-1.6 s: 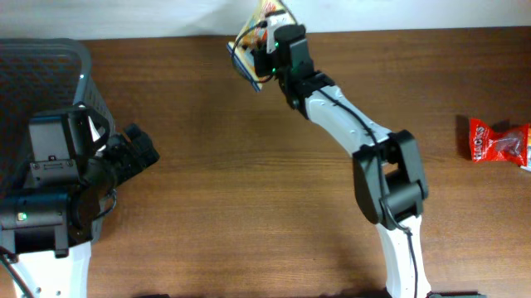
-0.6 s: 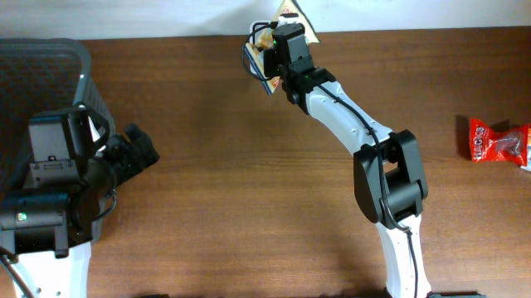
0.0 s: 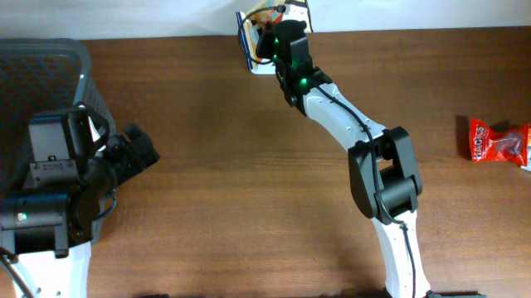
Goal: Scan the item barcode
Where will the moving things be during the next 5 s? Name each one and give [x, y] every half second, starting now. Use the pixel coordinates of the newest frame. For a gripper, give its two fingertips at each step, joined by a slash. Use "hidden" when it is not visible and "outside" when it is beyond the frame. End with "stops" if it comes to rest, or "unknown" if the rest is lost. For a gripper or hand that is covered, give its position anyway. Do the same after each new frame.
yellow snack bag with blue edges: [273, 28] [267, 47] [261, 65] [255, 120] [253, 125] [284, 125] [363, 124] [427, 124] [432, 129] [437, 134] [439, 135]
robot's right gripper: [272, 27]/[272, 27] [282, 49]/[283, 49] [262, 63]/[269, 58] [279, 73]/[286, 69] [225, 123]/[256, 106] [253, 131]/[258, 130] [347, 119]/[347, 119] [441, 125]/[448, 126] [450, 83]/[494, 103] [406, 138]/[452, 155] [388, 203]/[432, 217]

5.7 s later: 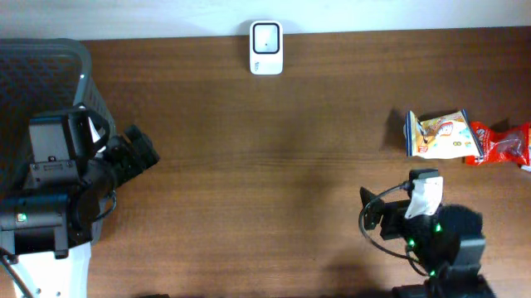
robot's left gripper: [104, 169]/[147, 141] [104, 169]/[147, 141] [104, 169]/[147, 140] [104, 169]/[147, 141] [104, 169]/[147, 141] [104, 169]/[147, 141] [111, 179]/[156, 154] [152, 182]/[197, 193] [147, 187]/[194, 198] [139, 184]/[186, 188] [127, 193]/[172, 187]
robot's right gripper: [361, 189]/[403, 183] [360, 186]/[402, 176] [365, 183]/[407, 176] [372, 181]/[415, 177] stops

